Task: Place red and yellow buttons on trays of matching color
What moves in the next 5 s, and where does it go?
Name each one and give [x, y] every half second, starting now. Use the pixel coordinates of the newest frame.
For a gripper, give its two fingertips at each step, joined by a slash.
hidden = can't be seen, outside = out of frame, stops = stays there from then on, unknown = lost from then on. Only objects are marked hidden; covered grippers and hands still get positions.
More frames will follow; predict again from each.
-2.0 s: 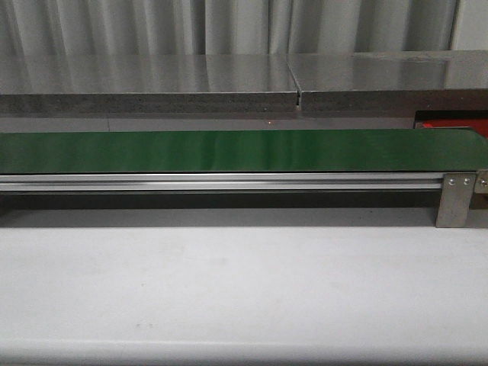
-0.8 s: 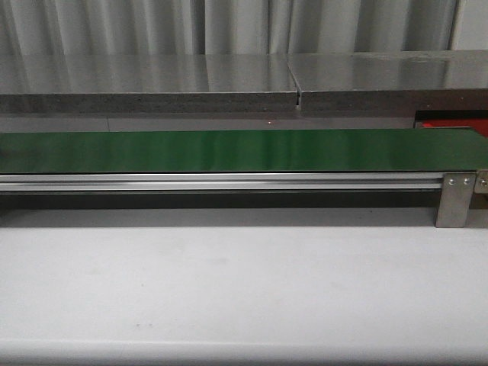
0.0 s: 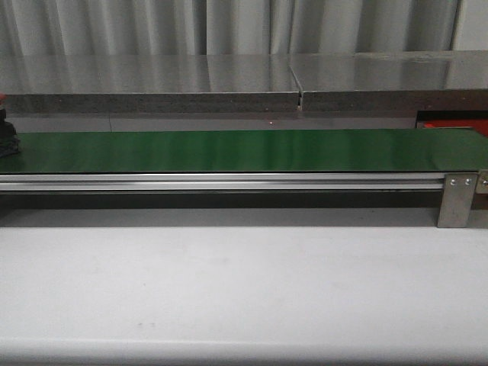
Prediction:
red push button: [2, 128] [25, 127] [47, 126] [69, 126] [93, 125] [118, 125] [141, 124] [165, 124] [188, 124] [213, 124] [238, 124]

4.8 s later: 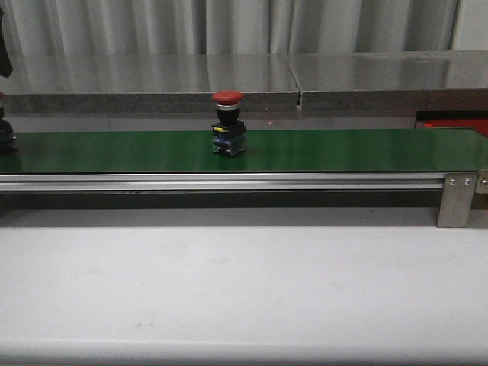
red push button: [229, 124] [252, 124] [278, 124] [301, 124] [324, 123] [349, 123] [375, 123] [401, 123] [474, 73] hidden hidden
red push button: [2, 127] [17, 124] [40, 123] [62, 123] [85, 123] [108, 122] [132, 122] [156, 122] [181, 122] [205, 122] [229, 121]
robot's right gripper: outside outside outside outside outside outside [405, 83]/[456, 85] [383, 110]/[415, 112] [465, 61]/outside outside outside

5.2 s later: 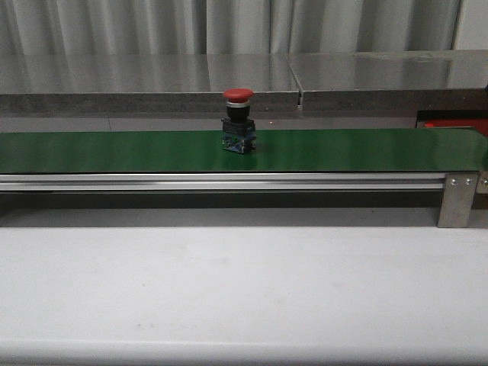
red push button: [239, 121] [263, 121] [287, 120] [312, 117] [337, 114] [357, 112] hidden hidden hidden hidden hidden
robot's right gripper: outside outside [456, 69]/outside [368, 95]/[409, 95] [333, 102]/[370, 103] [351, 90]/[370, 90] outside outside outside outside outside

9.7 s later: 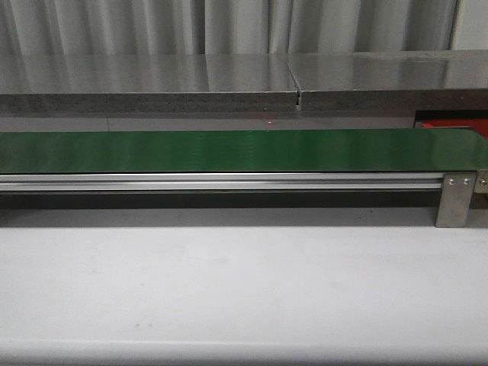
red push button: hidden hidden hidden hidden hidden hidden [1, 140] [7, 131] [28, 128] [54, 127] [80, 127]

